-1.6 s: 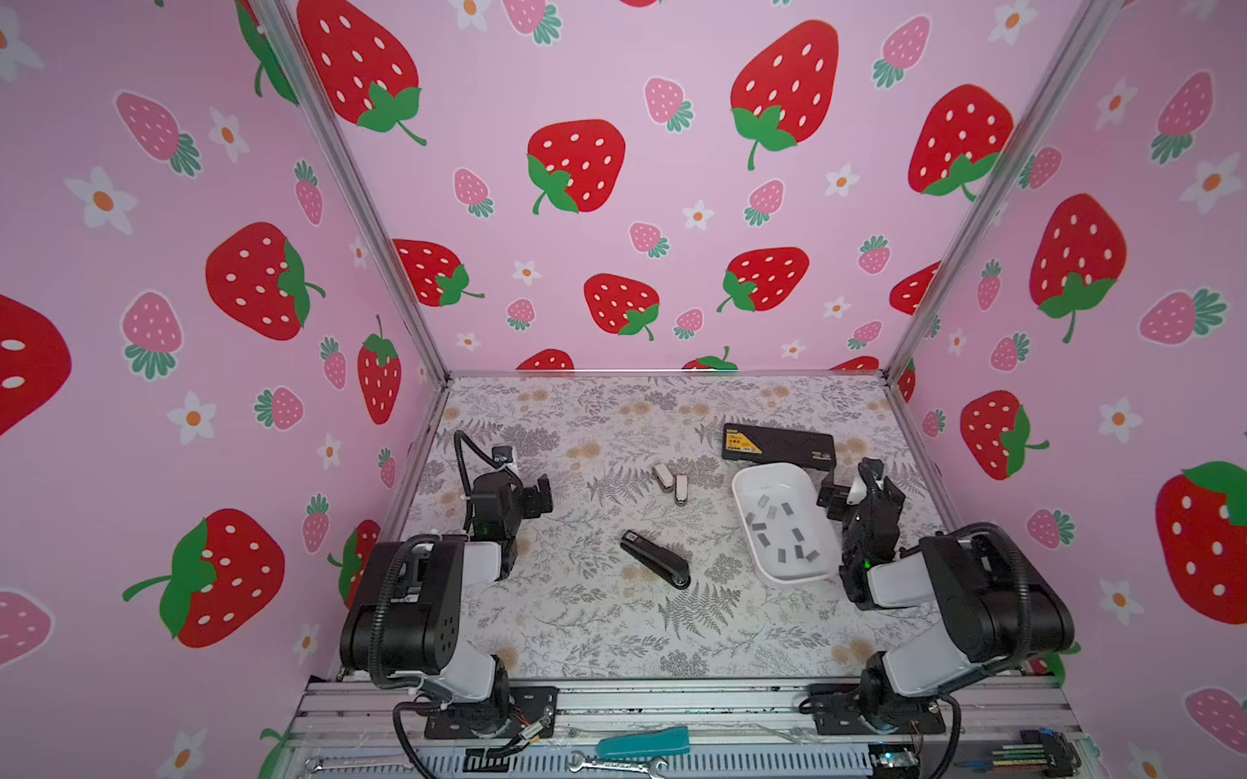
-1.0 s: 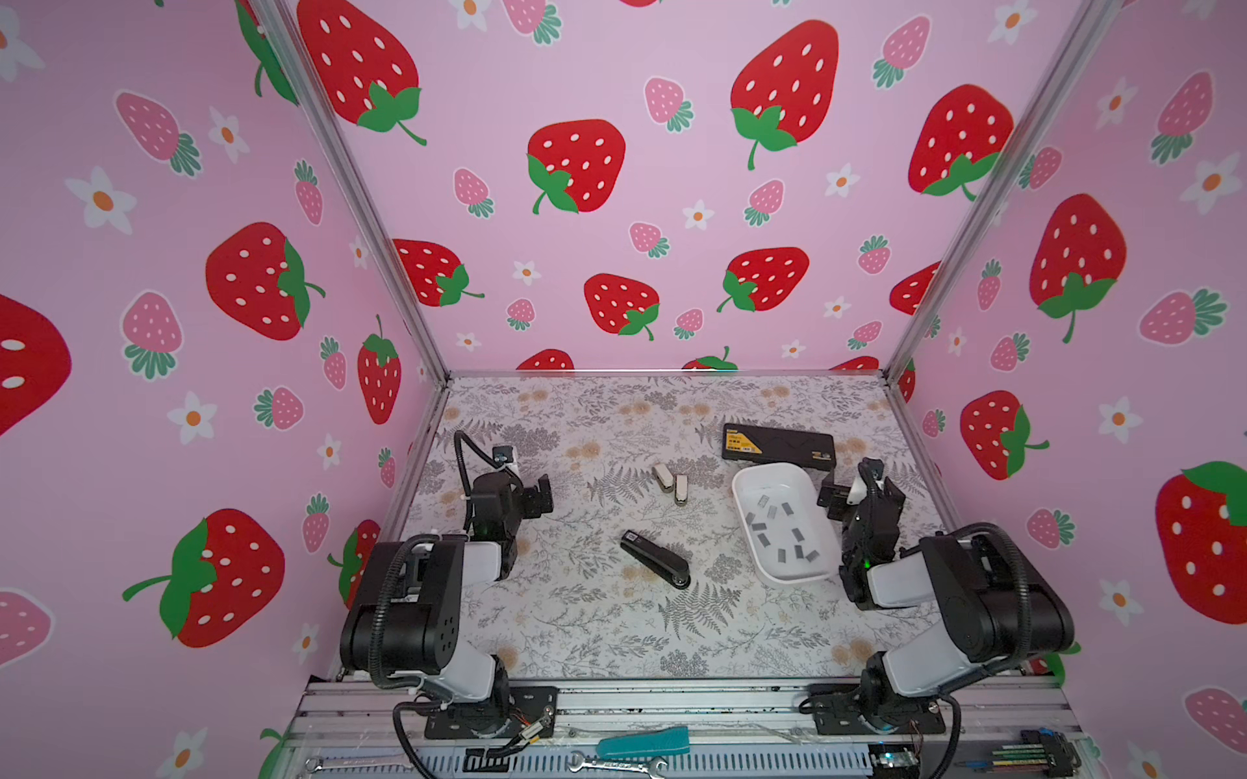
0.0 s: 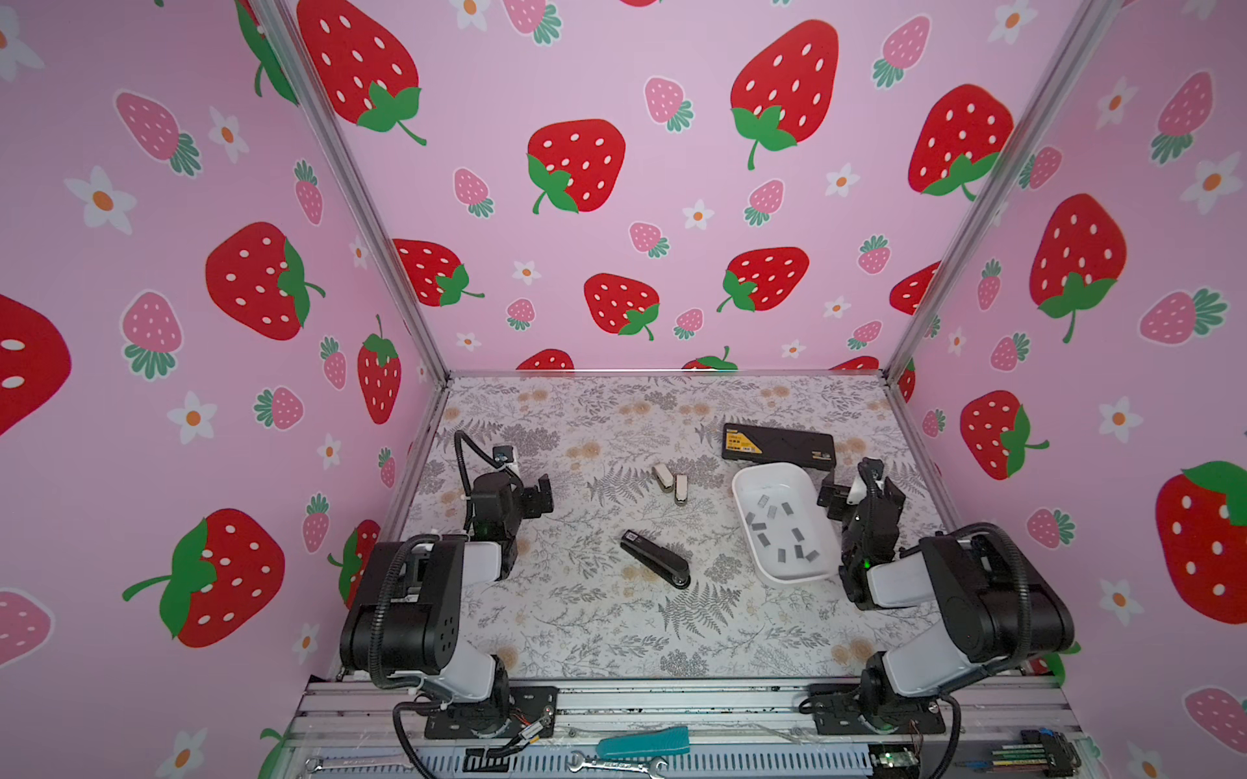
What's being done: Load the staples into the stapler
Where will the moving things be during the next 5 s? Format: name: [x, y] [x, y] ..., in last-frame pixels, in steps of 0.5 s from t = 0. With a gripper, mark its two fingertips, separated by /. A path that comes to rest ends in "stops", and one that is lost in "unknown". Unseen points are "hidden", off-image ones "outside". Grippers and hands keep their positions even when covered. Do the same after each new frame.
left gripper: [546, 477]/[518, 477] [529, 467]/[496, 467] [513, 456]/[473, 456] [536, 447]/[494, 448] [622, 435]/[588, 434] [659, 523]/[646, 497] [648, 574]/[666, 546] [653, 573]/[672, 548] stops
right gripper: [824, 479]/[857, 479] [838, 460]/[876, 461] [852, 442]/[895, 443] [844, 444]/[894, 445] [823, 474]/[873, 472] [814, 487]/[861, 479] [802, 501]/[844, 492] [795, 497]/[838, 491] [798, 492]/[842, 488] stops

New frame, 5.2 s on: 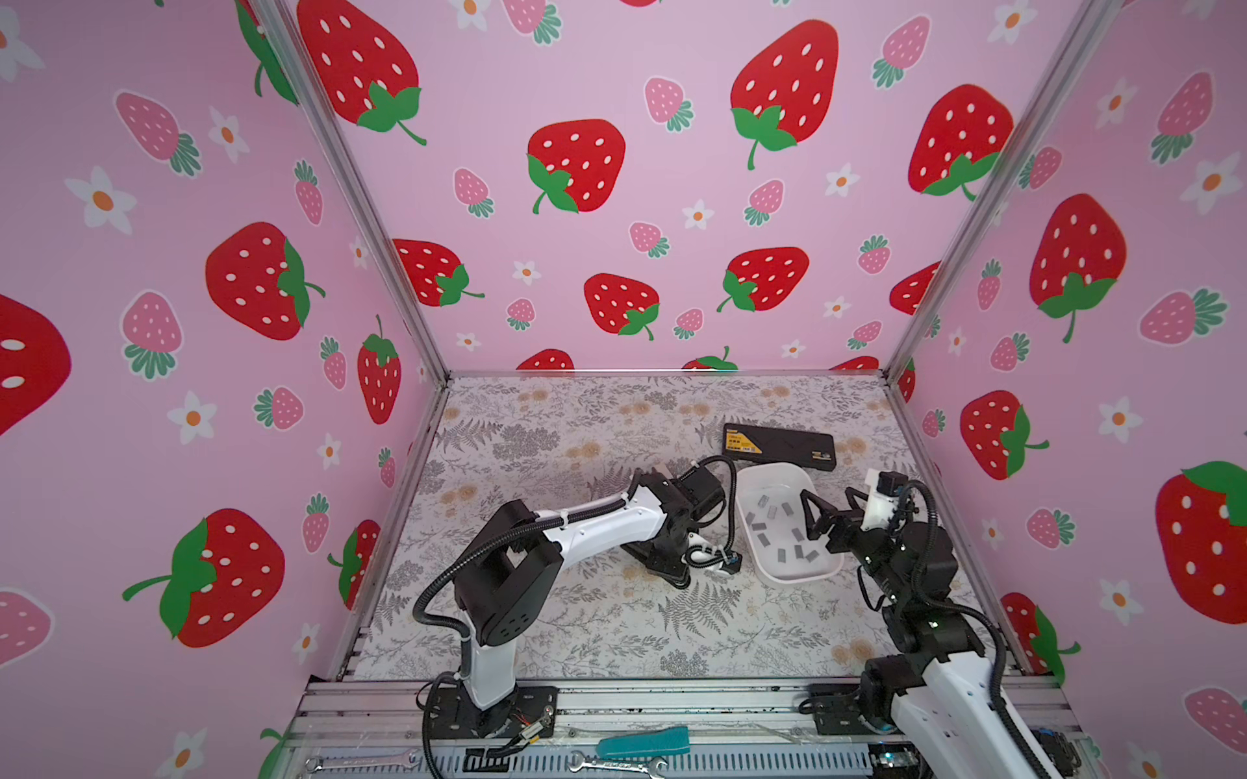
black stapler: [655, 559] [649, 565] [646, 545] [657, 530] [684, 521] stops
right gripper: [803, 491]/[848, 487] [803, 491]/[848, 487] [761, 508]/[792, 497] [724, 521]/[740, 502] [696, 527]/[704, 502] [690, 528]/[699, 506] [688, 531]/[695, 512] [688, 527]/[694, 510] stops

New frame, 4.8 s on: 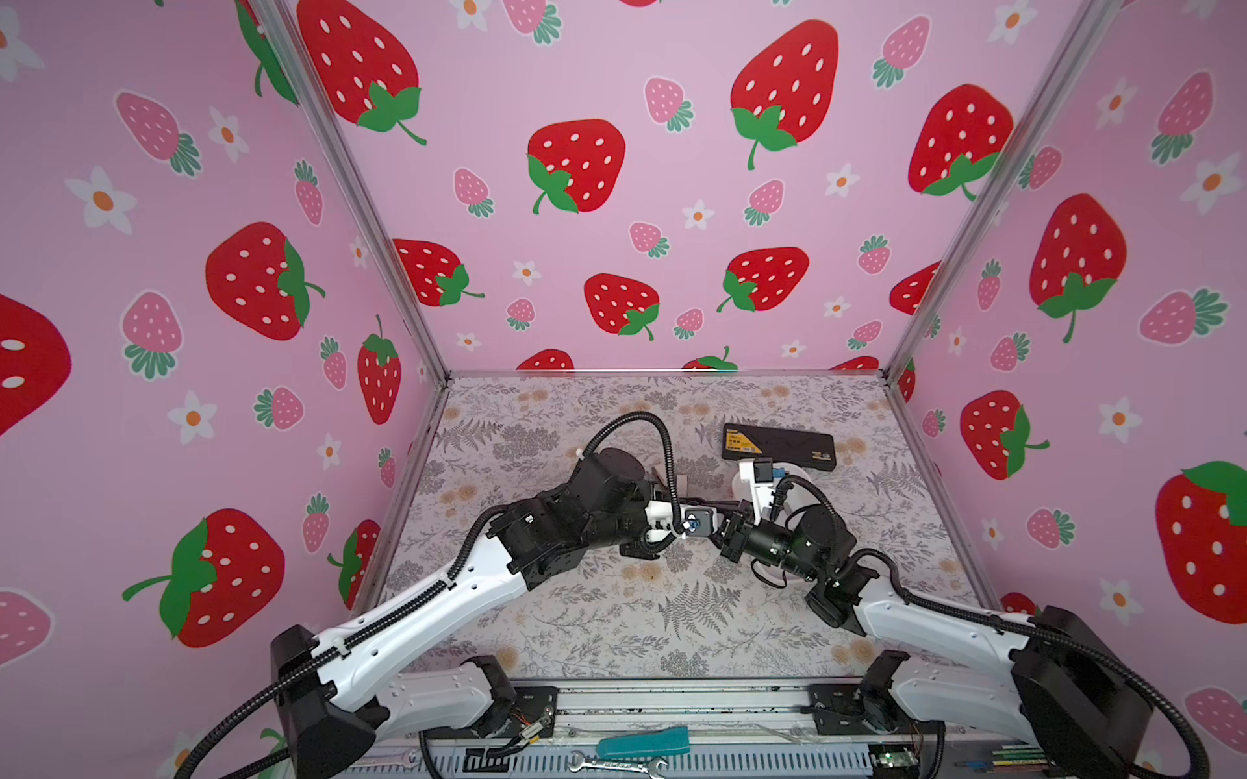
black stapler: [684, 514] [672, 526] [660, 538] [651, 549] [646, 557] [648, 568] [652, 571] [656, 571] stops
left gripper: [653, 555]/[661, 538] [647, 562]/[655, 544] [642, 569]/[650, 551] [640, 574]/[647, 556] [641, 576]/[649, 558] [638, 583]/[646, 566] [634, 586]/[642, 569] [630, 586]/[638, 569] [625, 586]/[633, 569] [625, 582]/[633, 565] [619, 571]/[625, 553]
right gripper: [690, 522]/[694, 502] [699, 517]/[706, 502] [708, 513]/[718, 502] [716, 527]/[727, 513] [723, 570]/[732, 540] [694, 585]/[701, 559] [678, 582]/[684, 560] stops

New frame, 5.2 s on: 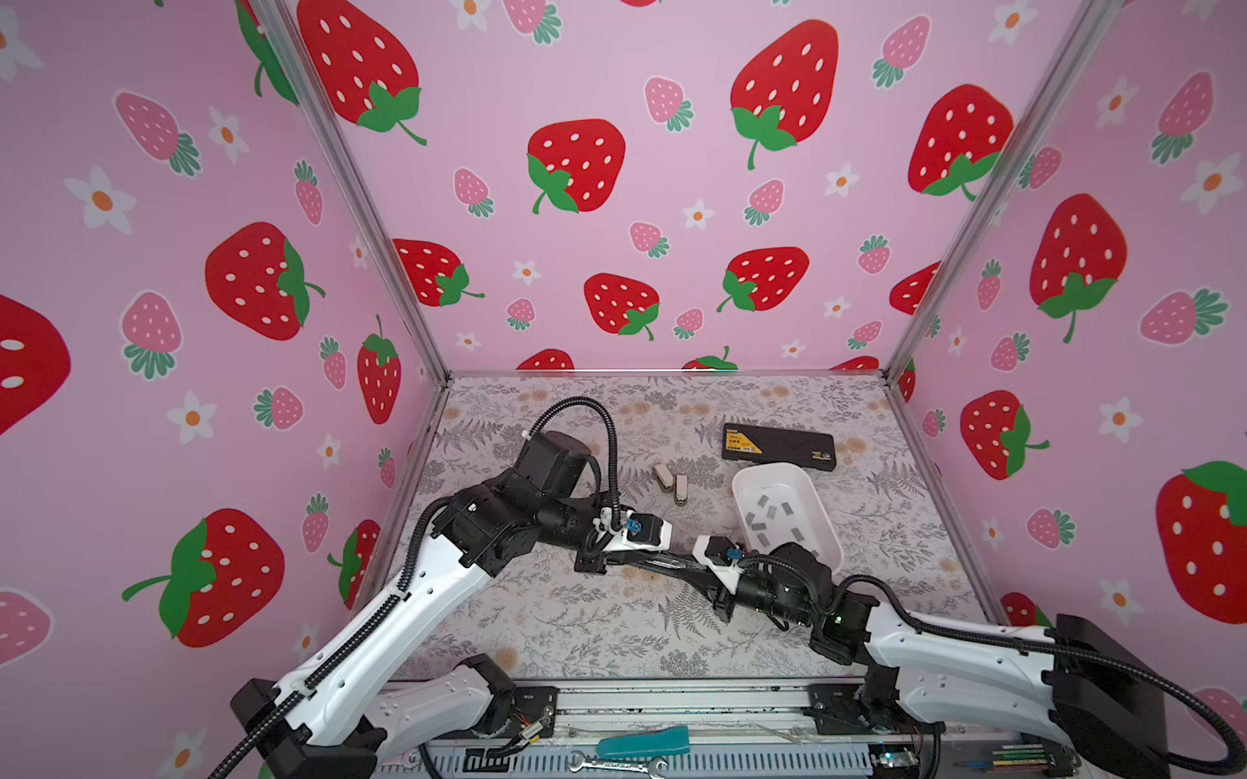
black stapler: [664, 563] [661, 558] [659, 552] [670, 543] [687, 530] [678, 532] [666, 537] [656, 531] [645, 519] [621, 504] [617, 503]
left gripper: [616, 565]/[622, 547] [621, 554]/[629, 534] [627, 541]/[636, 520] [624, 516]/[627, 488] [615, 468]/[595, 437] [616, 476]/[600, 448] [616, 491]/[609, 468] [594, 490]/[598, 473] [592, 485]/[602, 469] [592, 479]/[604, 461] [590, 474]/[602, 455]
right gripper: [682, 578]/[688, 563] [690, 577]/[696, 562] [698, 576]/[704, 561] [715, 576]/[722, 561] [724, 570]/[733, 556] [713, 570]/[721, 555] [700, 570]/[707, 555] [700, 566]/[707, 551] [670, 553]/[679, 540] [631, 530]/[643, 522] [627, 528]/[639, 520]

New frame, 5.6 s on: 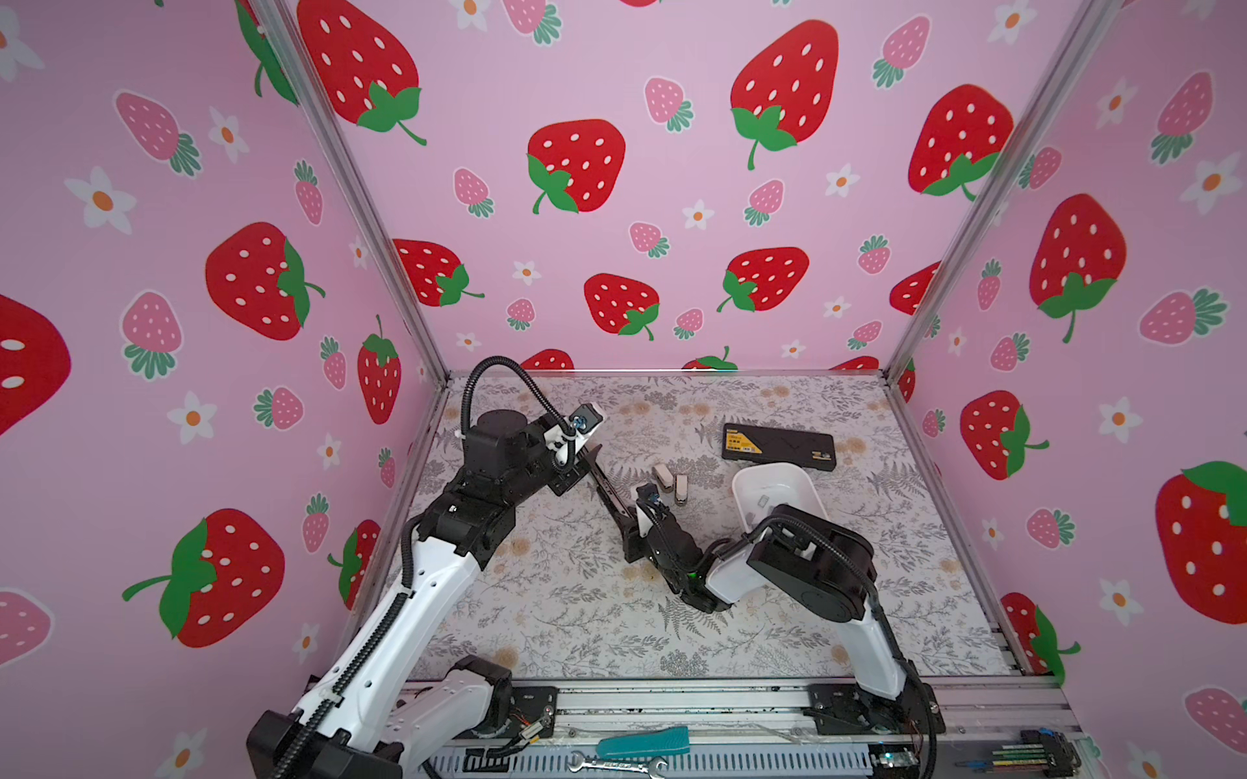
left gripper: [586, 467]/[600, 448] [593, 475]/[609, 457] [606, 492]/[623, 473] [636, 485]/[650, 471] [647, 488]/[661, 471] [653, 487]/[666, 471] [653, 484]/[666, 471] [648, 482]/[660, 471] [636, 491]/[648, 479] [640, 521]/[650, 508] [639, 542]/[649, 528]
right gripper: [622, 526]/[635, 518] [639, 500]/[661, 491] [725, 471]/[757, 465] [761, 466]/[795, 464] [769, 467]/[803, 465] [774, 467]/[807, 465] [774, 467]/[807, 465] [774, 466]/[807, 464] [762, 471]/[794, 467] [727, 492]/[749, 483] [700, 505]/[719, 493]

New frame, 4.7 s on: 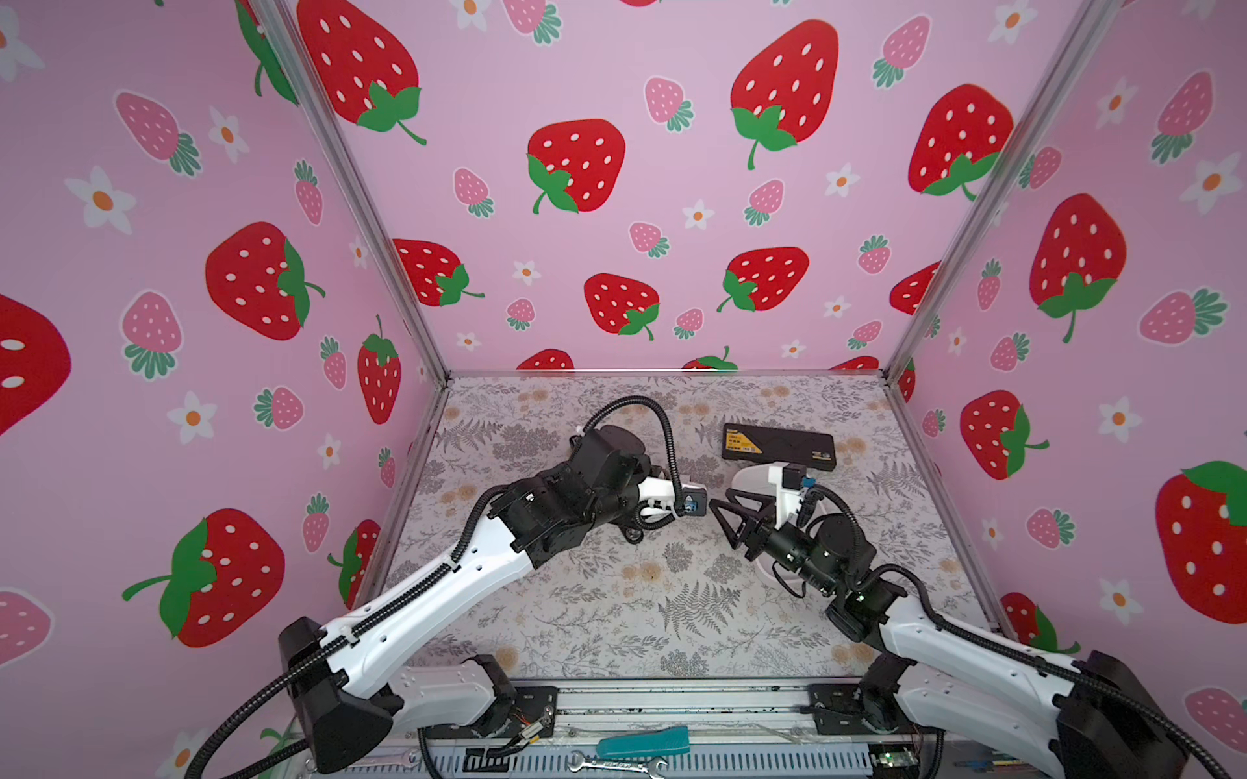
left gripper: [641, 536]/[651, 522] [640, 543]/[649, 529] [641, 545]/[651, 532] [641, 556]/[651, 543] [638, 559]/[648, 546] [634, 561]/[644, 548] [632, 563]/[642, 549] [633, 562]/[643, 548] [634, 558]/[643, 545] [635, 567]/[645, 553] [633, 582]/[643, 569]
right gripper: [711, 502]/[729, 491] [694, 510]/[710, 494] [679, 521]/[689, 496] [676, 515]/[686, 495] [671, 511]/[683, 493] [667, 506]/[679, 493] [663, 504]/[677, 493] [659, 501]/[675, 492] [660, 506]/[685, 491] [679, 550]/[703, 510] [666, 569]/[686, 526]

